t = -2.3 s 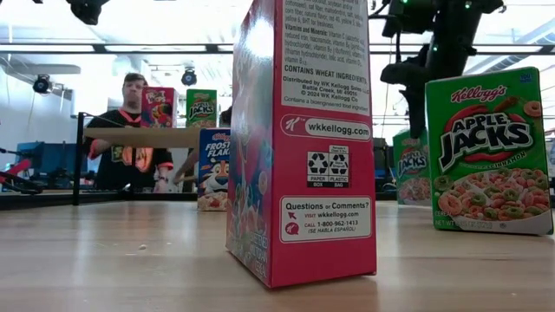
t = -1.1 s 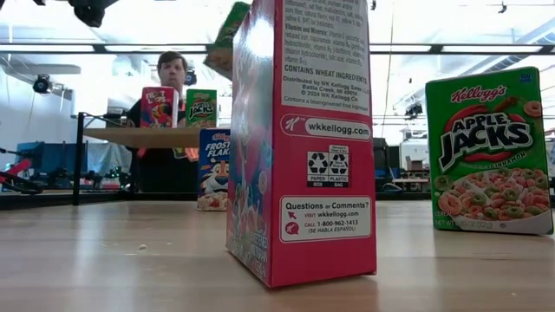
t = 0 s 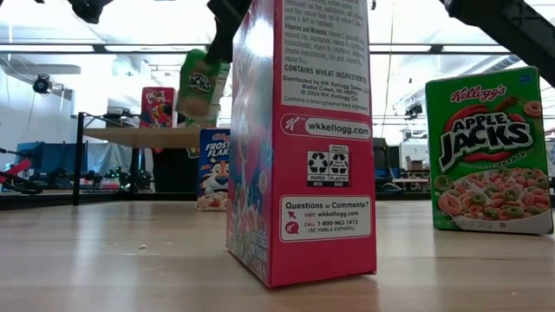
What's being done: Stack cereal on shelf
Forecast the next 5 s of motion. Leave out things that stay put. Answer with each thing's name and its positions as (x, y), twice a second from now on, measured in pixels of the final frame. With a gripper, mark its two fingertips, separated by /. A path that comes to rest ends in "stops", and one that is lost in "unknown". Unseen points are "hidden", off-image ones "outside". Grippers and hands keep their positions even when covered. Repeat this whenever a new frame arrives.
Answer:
green Apple Jacks cereal box: (202, 87) (209, 91) (217, 96) stops
robot's left gripper: outside outside outside outside outside outside (202, 11)/(209, 5) (216, 38)/(212, 38) (221, 62)/(216, 60) (220, 71)/(215, 71) (224, 67)/(222, 66)
robot's right gripper: (212, 58)/(218, 61) (210, 58)/(218, 61) (216, 62)/(224, 63) (227, 30)/(234, 33) (261, 26)/(262, 33) (309, 39)/(305, 46) (349, 11)/(341, 19) outside stops

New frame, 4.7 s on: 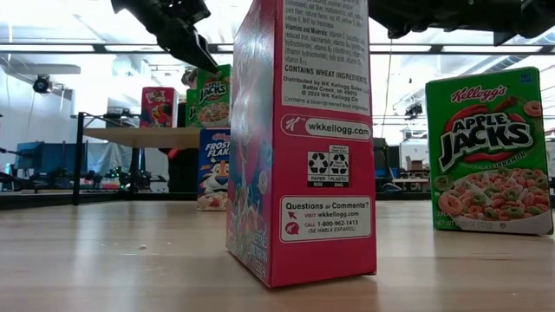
green Apple Jacks cereal box: (217, 96) (218, 96) (219, 97) (219, 96) (220, 96) (220, 96) (220, 96) (217, 94) (204, 90) (199, 96) (199, 102)
robot's left gripper: (220, 72)/(216, 72) (224, 69)/(222, 68) (224, 80)/(220, 79) (217, 71)/(213, 69) (221, 73)/(219, 70) (224, 71)/(221, 69) (222, 78)/(219, 76) (220, 79)/(217, 77) (206, 66)/(202, 64) (201, 80)/(199, 80) (201, 87)/(200, 87)

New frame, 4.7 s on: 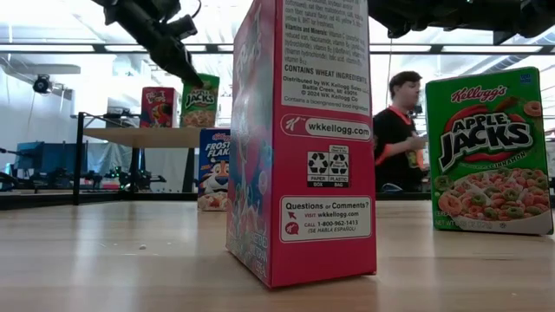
robot's left gripper: (203, 85)/(201, 85) (201, 88)/(200, 88) (201, 88)/(200, 89) (197, 71)/(195, 71) (176, 77)/(177, 77) (182, 90)/(182, 90) (186, 83)/(186, 83) (187, 88)/(187, 88) (183, 89)/(183, 89) (194, 64)/(194, 64) (192, 51)/(192, 51)

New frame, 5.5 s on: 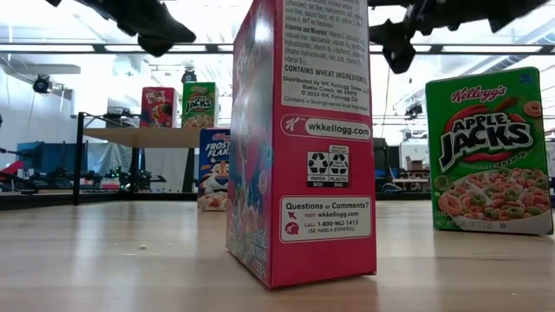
robot's left gripper: (193, 39)/(193, 39) (183, 15)/(183, 15) (186, 21)/(186, 21) (187, 22)/(187, 22) (187, 23)/(187, 23) (192, 12)/(192, 12) (209, 25)/(208, 16) (241, 23)/(240, 7) (272, 21)/(274, 7) (287, 36)/(291, 24) (288, 44)/(292, 35)
robot's right gripper: (364, 5)/(357, 30) (410, 78)/(421, 94) (476, 104)/(491, 107) (473, 108)/(496, 113) (482, 132)/(498, 131) (466, 111)/(477, 113) (361, 31)/(365, 41) (319, 36)/(317, 40) (309, 41)/(307, 44) stops

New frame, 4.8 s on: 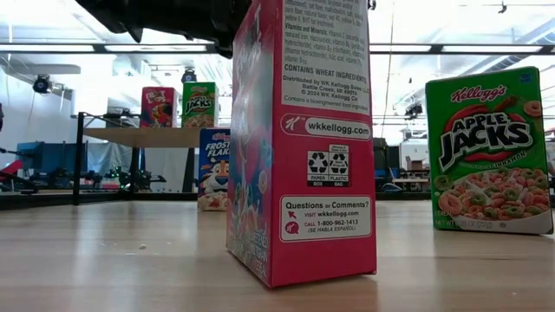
red Froot Loops cereal box: hidden hidden hidden hidden (224, 50) (171, 69) (153, 87) (145, 94) (139, 96) stops
robot's left gripper: (286, 40)/(290, 31) (291, 49)/(293, 41) (291, 47)/(293, 42) (278, 37)/(279, 31) (210, 28)/(213, 23) (159, 53)/(167, 53) (143, 67)/(154, 70) (138, 72)/(150, 75) (130, 82)/(147, 85) (133, 54)/(150, 57) (159, 31)/(172, 31)
robot's right gripper: (309, 41)/(307, 44) (309, 41)/(307, 44) (309, 40)/(307, 44) outside/(307, 10) outside outside/(326, 8) outside/(327, 10) outside/(327, 11) outside/(327, 11) outside/(328, 11) (330, 47)/(325, 52)

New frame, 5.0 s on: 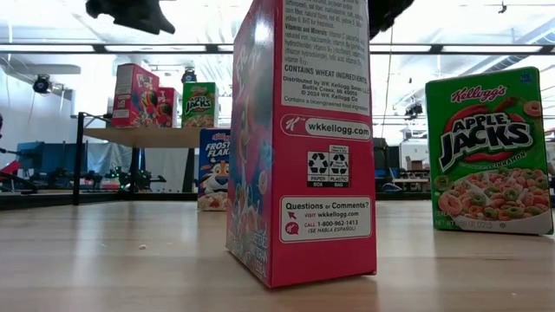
robot's left gripper: (159, 31)/(172, 31) (154, 43)/(166, 40) (137, 36)/(156, 32) (133, 51)/(153, 50) (138, 62)/(156, 63) (127, 71)/(145, 74) (131, 65)/(149, 66) (135, 73)/(152, 75) (135, 73)/(153, 76) (140, 66)/(158, 66) (137, 71)/(154, 73)
robot's right gripper: (330, 47)/(325, 52) (341, 38)/(336, 41) (358, 20)/(350, 27) (360, 21)/(351, 26) stops

